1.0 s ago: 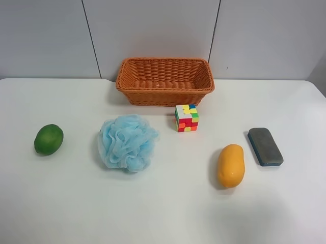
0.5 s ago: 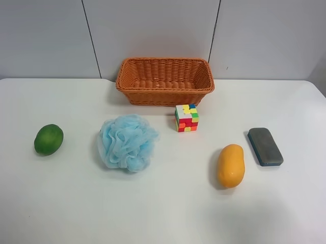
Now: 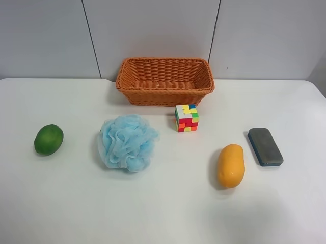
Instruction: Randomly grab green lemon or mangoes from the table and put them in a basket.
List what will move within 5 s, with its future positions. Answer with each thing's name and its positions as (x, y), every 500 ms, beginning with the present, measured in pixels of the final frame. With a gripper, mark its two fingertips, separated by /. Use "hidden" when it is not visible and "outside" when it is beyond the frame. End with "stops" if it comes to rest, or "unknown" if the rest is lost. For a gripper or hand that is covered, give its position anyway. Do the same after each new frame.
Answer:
yellow-orange mango: (231, 166) (231, 166) (231, 166) (231, 166) (231, 166) (231, 166) (231, 166) (230, 167) (236, 158) (246, 143) (229, 86)
black robot gripper: outside outside (259, 135)/(307, 133) (220, 156)/(269, 152) (215, 168)/(261, 162) (208, 176)/(250, 169) (207, 178)/(247, 170) (212, 178)/(243, 171) (219, 168)/(248, 162) (226, 151)/(258, 145) (210, 97)/(242, 89)

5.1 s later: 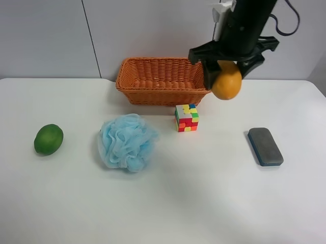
yellow-orange mango: (226, 77) (190, 68) (176, 73) (174, 77) (172, 81) stops
black robot gripper: (207, 88)/(239, 80) (176, 75)/(200, 70) (165, 75)/(184, 71) (162, 75)/(187, 70) (159, 76)/(190, 69) (165, 62)/(199, 56) (171, 26)/(210, 19) (227, 56)/(273, 39) (313, 141)/(322, 137) outside outside

